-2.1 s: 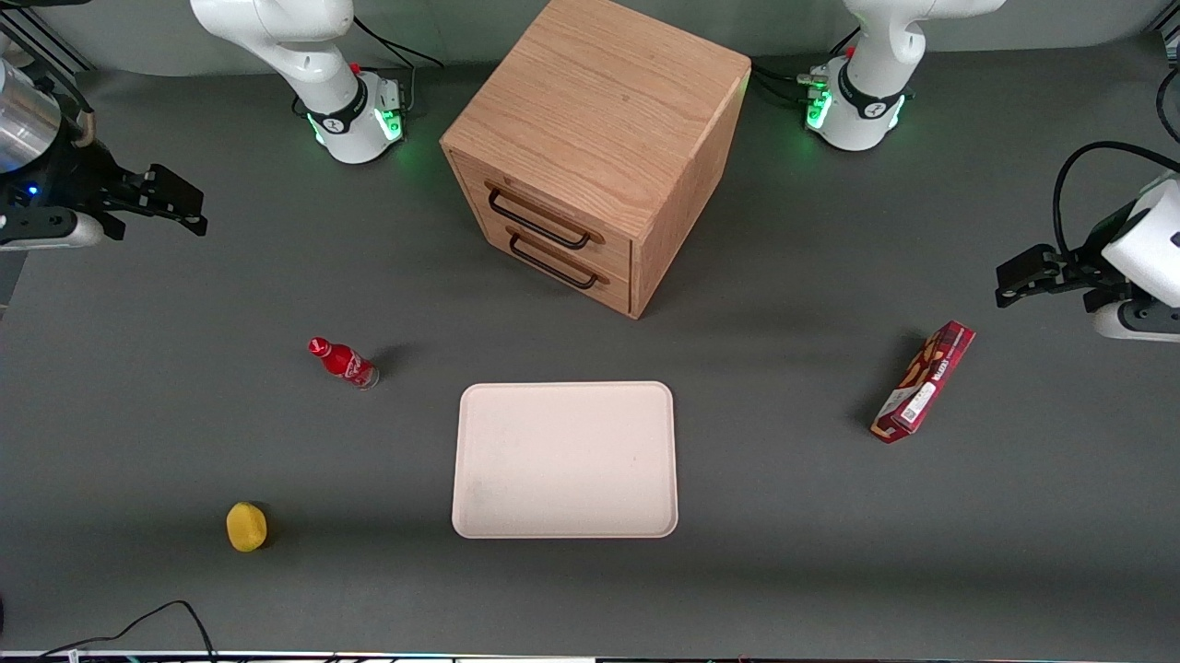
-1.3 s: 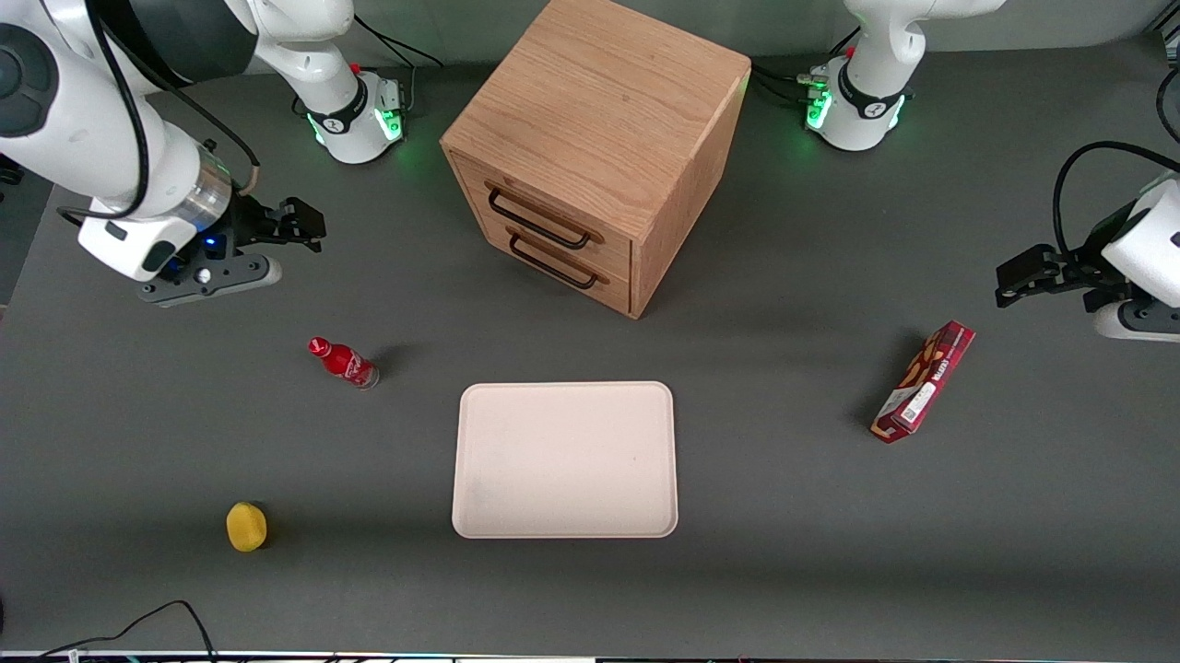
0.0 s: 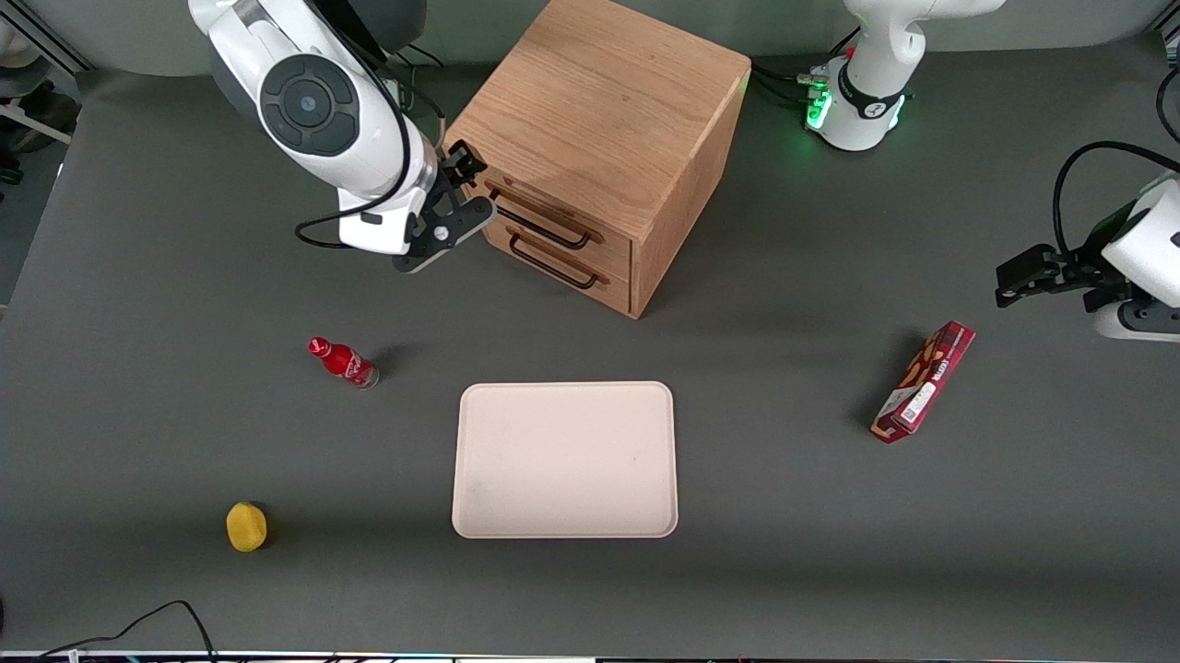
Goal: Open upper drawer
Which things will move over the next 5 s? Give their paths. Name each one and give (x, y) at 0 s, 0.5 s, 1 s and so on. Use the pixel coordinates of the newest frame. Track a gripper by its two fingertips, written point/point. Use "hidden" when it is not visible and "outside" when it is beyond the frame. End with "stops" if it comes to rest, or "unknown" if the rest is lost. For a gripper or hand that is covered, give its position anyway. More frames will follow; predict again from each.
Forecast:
gripper: (415, 218)/(469, 181) (452, 231)/(501, 188) (486, 251)/(525, 203) (487, 271)/(523, 221) (498, 266)/(532, 215) (498, 271)/(532, 221) (506, 264)/(537, 215) (509, 268)/(541, 220) (510, 273)/(542, 225) stops

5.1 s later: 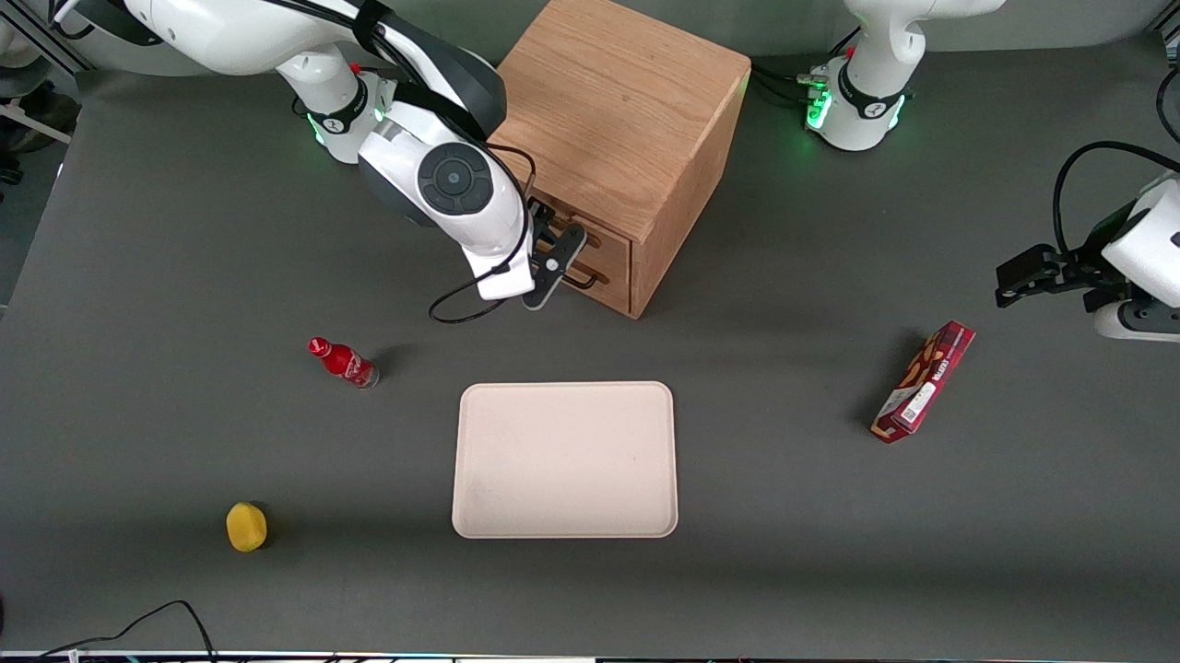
upper wooden drawer: (583, 149) (571, 168) (560, 186) (547, 207) (538, 223) (529, 235) (522, 251) (516, 259) (505, 275) stops
gripper: (510, 283)/(541, 236) (492, 304)/(526, 259) (481, 324)/(517, 279) (462, 351)/(500, 306) (450, 367)/(489, 323) (441, 379)/(482, 336) (427, 395)/(470, 353) (420, 403)/(464, 361) (405, 421)/(450, 379) stops

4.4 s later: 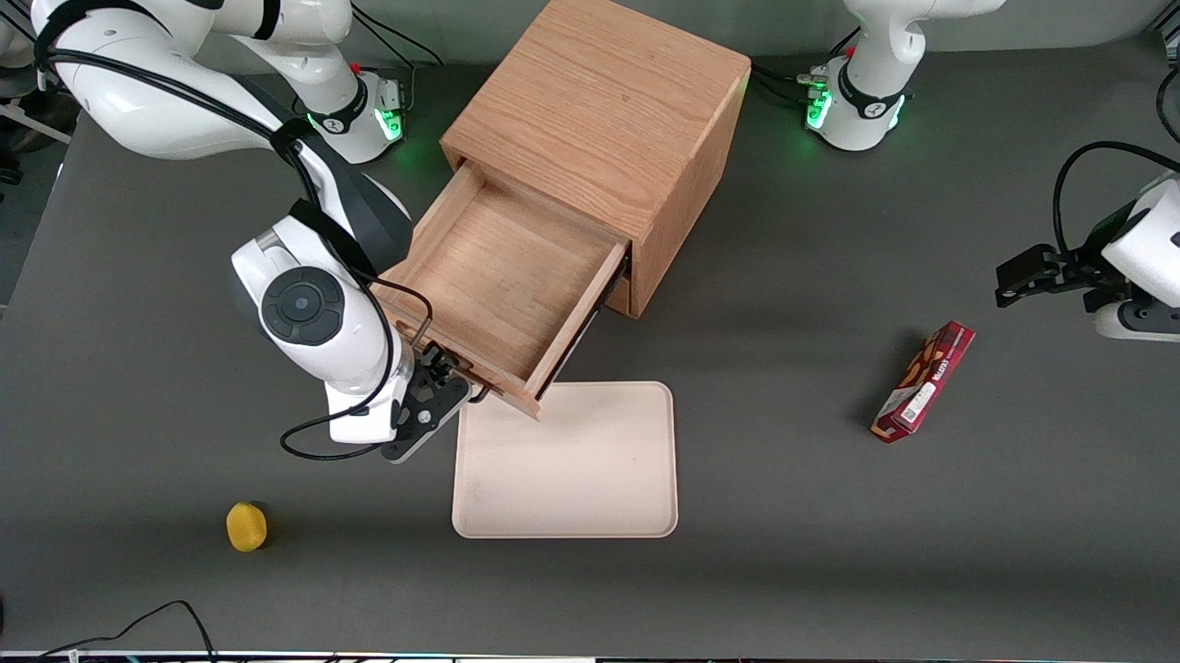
gripper: (398, 428)/(444, 385) (399, 427)/(445, 384) (413, 407)/(457, 363) (409, 405)/(453, 361) (393, 415)/(439, 372) (377, 421)/(424, 378) (357, 397)/(406, 352) (249, 348)/(314, 303) (158, 287)/(226, 251) (152, 242)/(225, 215) (111, 206)/(186, 184)

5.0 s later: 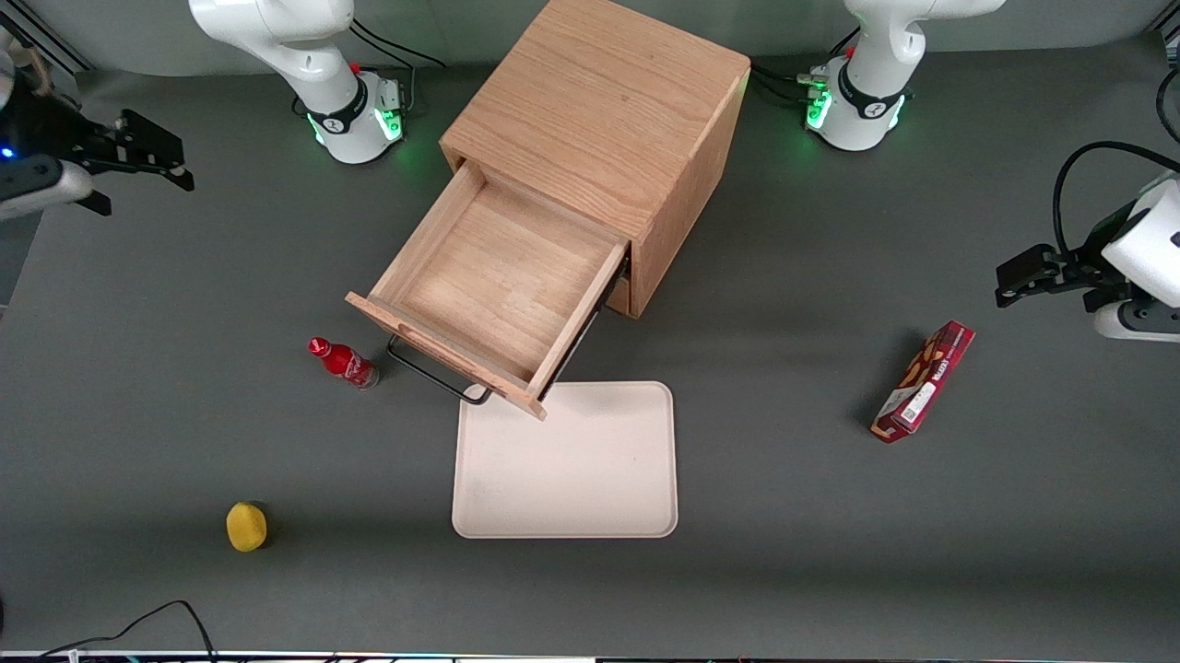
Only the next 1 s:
gripper: (114, 208)/(190, 186) (99, 198)/(173, 182) (133, 223)/(204, 209)

